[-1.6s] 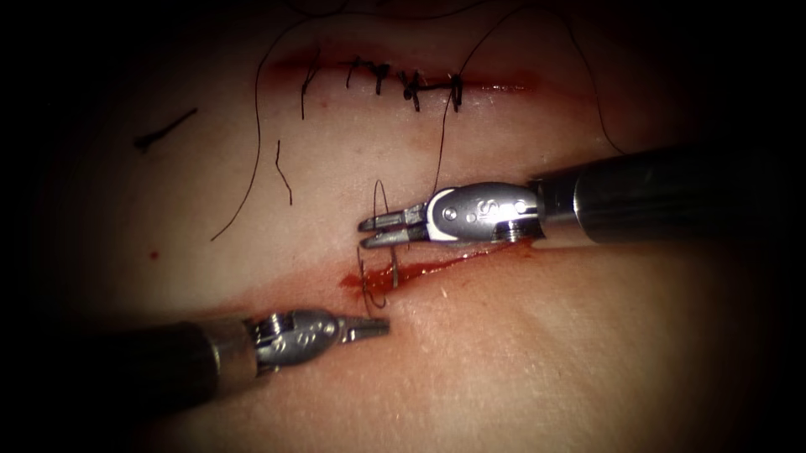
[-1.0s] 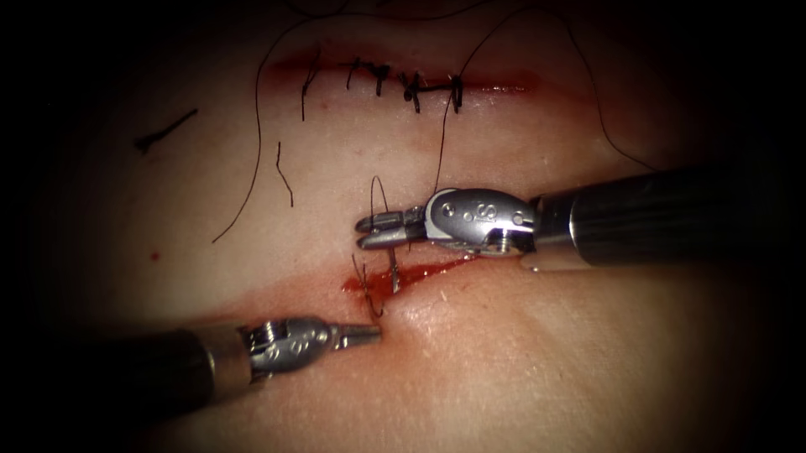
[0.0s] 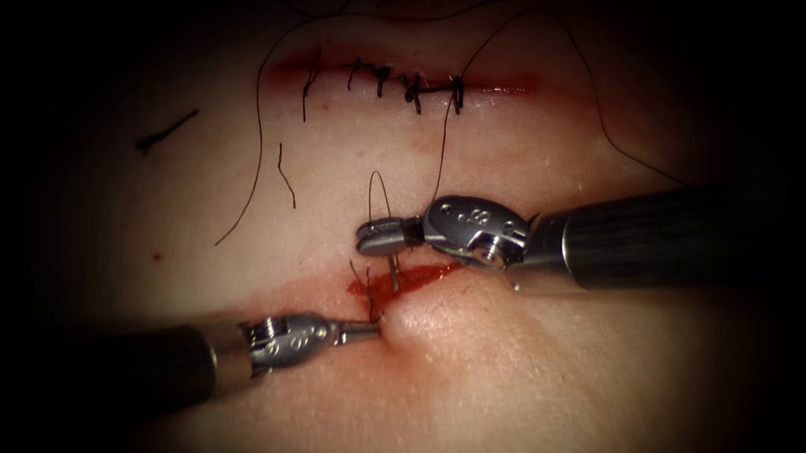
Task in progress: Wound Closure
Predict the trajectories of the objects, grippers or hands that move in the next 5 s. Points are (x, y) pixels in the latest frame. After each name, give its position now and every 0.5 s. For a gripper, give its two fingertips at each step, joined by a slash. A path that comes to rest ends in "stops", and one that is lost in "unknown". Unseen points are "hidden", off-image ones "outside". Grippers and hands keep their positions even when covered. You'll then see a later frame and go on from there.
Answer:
curved suture needle: (389, 253) (390, 249) (391, 247) (392, 248) (385, 258) (379, 267) (383, 263) (378, 252) (376, 245) stops
left gripper: (379, 326)/(379, 335) (387, 345)/(387, 355) (395, 359)/(395, 369) (399, 350)/(399, 358) (396, 344)/(396, 352) (393, 337)/(393, 345) (394, 337)/(394, 345) (393, 337)/(393, 346) stops
right gripper: (358, 233)/(356, 248) (359, 228)/(359, 242) (361, 224)/(361, 237) (362, 227)/(362, 239) (355, 240)/(356, 251) (348, 254)/(350, 263) (351, 249)/(355, 259) (366, 235)/(373, 281) (363, 231)/(356, 286) (361, 215)/(348, 272) (357, 205)/(344, 257)

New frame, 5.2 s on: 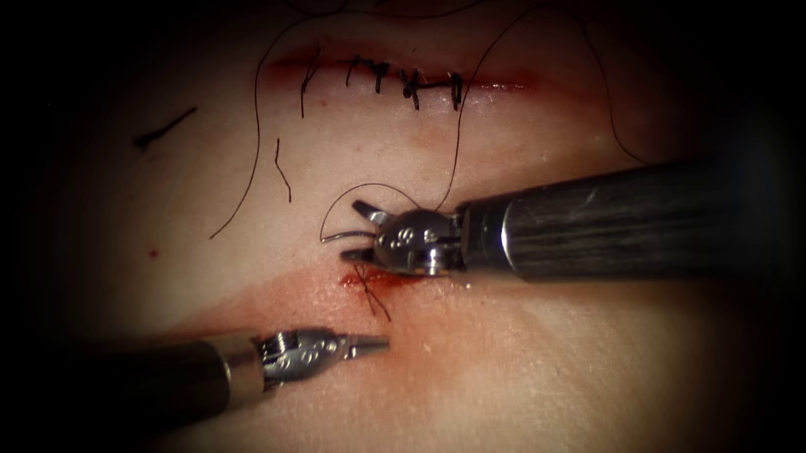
curved suture needle: (375, 243) (377, 243) (380, 245) (386, 236) (388, 243) (393, 235) (388, 246) (385, 257) stops
right gripper: (354, 204)/(341, 255) (354, 221)/(348, 235) (355, 222)/(352, 237) (356, 212)/(353, 228) (354, 221)/(353, 238) (361, 216)/(364, 232) (357, 230)/(363, 248) (352, 241)/(359, 259) stops

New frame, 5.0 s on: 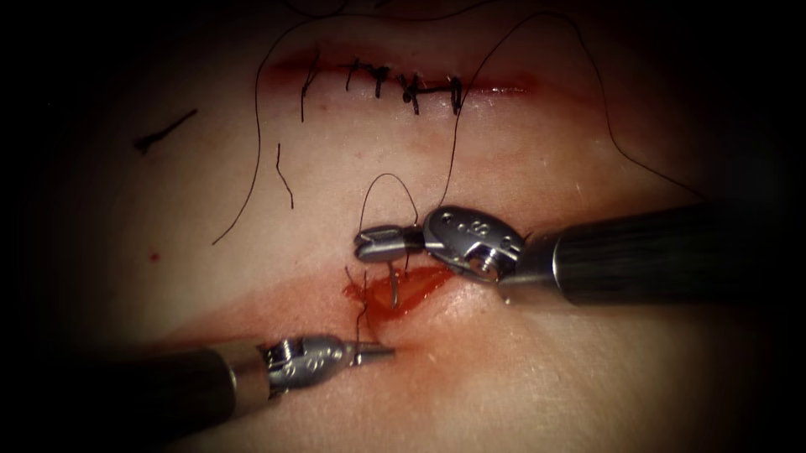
curved suture needle: (387, 259) (385, 258) (384, 258) (383, 257) (382, 256) (374, 270) (375, 270) (383, 257) (394, 216) (402, 236) (401, 256)
left gripper: (393, 349)/(393, 356) (392, 349)/(392, 357) (392, 350)/(392, 358) (392, 351)/(392, 359) (392, 352)/(392, 360) (393, 343)/(393, 351) (394, 342)/(394, 349) (391, 338)/(391, 346) (388, 331)/(390, 347) (386, 296)/(398, 343) (403, 275)/(418, 331)
right gripper: (356, 238)/(358, 254) (356, 237)/(356, 253) (355, 235)/(355, 251) (354, 234)/(354, 249) (353, 233)/(353, 247) (336, 254)/(340, 264) (338, 256)/(341, 266) (344, 246)/(348, 256) (352, 205)/(356, 216) (364, 223)/(364, 235) (365, 243)/(363, 257)

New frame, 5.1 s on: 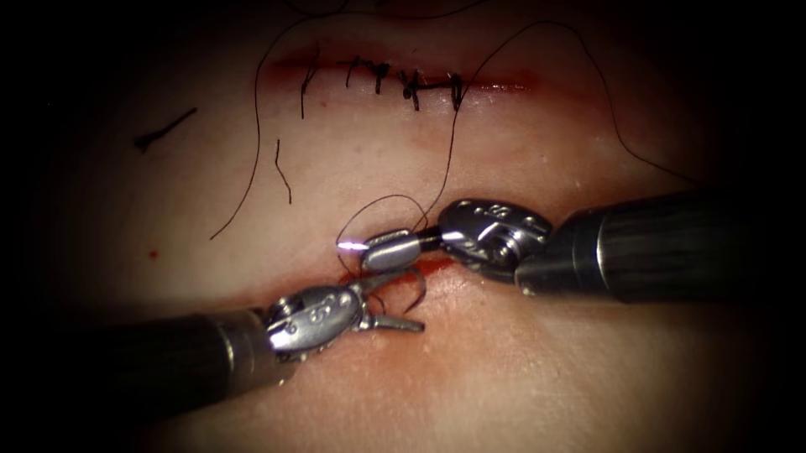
curved suture needle: (401, 260) (397, 267) (391, 272) (385, 265) (378, 250) (374, 242) (374, 242) (374, 244) (375, 247) (391, 248) (439, 218)
left gripper: (407, 272)/(423, 328) (413, 283)/(428, 321) (422, 305)/(426, 319) (418, 301)/(423, 315) (410, 287)/(415, 299) (404, 279)/(409, 291) (404, 280)/(409, 291) (405, 283)/(410, 294) (407, 287)/(413, 300) (392, 266)/(411, 306) (375, 255)/(405, 317)
right gripper: (365, 247)/(363, 262) (361, 254)/(359, 269) (357, 252)/(362, 284) (377, 228)/(378, 277) (394, 212)/(378, 270) (387, 210)/(356, 274) (385, 196)/(350, 254) (385, 203)/(355, 248) (375, 219)/(363, 239) (395, 217)/(384, 237) (425, 183)/(416, 201)

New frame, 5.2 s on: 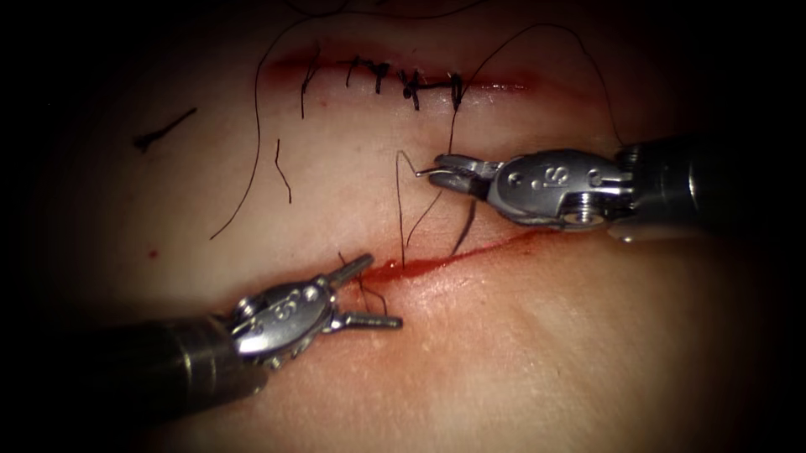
curved suture needle: (463, 198) (456, 201) (411, 213) (386, 227) (390, 223) (390, 238) (390, 233) stops
left gripper: (370, 258)/(402, 323) (379, 267)/(407, 330) (379, 286)/(402, 346) (391, 306)/(411, 365) (399, 312)/(417, 368) (401, 313)/(416, 366) (403, 309)/(417, 358) (397, 301)/(409, 339) (390, 292)/(398, 318) (385, 290)/(393, 310) (383, 291)/(391, 311)
right gripper: (436, 161)/(429, 179) (428, 167)/(426, 184) (382, 183)/(382, 199) (353, 202)/(354, 220) (355, 199)/(356, 217) (352, 216)/(355, 233) (351, 209)/(354, 228) (350, 205)/(353, 224) (349, 202)/(353, 222) (350, 207)/(354, 227) (352, 209)/(356, 230)

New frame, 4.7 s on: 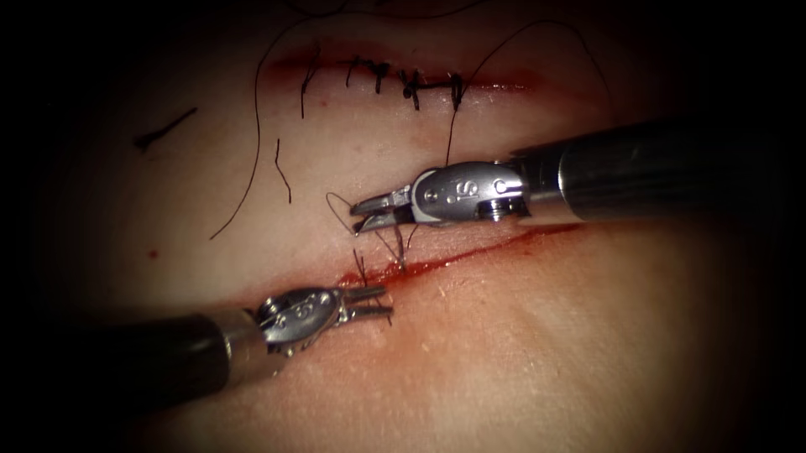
curved suture needle: (392, 232) (392, 230) (390, 248) (391, 250) (392, 251) (392, 251) (392, 252) (399, 244) (399, 244) (392, 250) (389, 253)
left gripper: (384, 291)/(392, 311) (383, 291)/(390, 311) (380, 291)/(389, 311) (377, 297)/(385, 318) (386, 307)/(393, 329) (398, 319)/(404, 340) (409, 330)/(415, 351) (405, 337)/(411, 357) (402, 340)/(408, 360) stops
right gripper: (351, 210)/(355, 230) (353, 208)/(356, 229) (350, 232)/(354, 252) (354, 236)/(357, 254) (356, 236)/(358, 253) (357, 235)/(358, 252) (357, 234)/(359, 251) (367, 227)/(370, 243) (368, 228)/(372, 244) (362, 235)/(367, 251) (359, 239)/(363, 254)

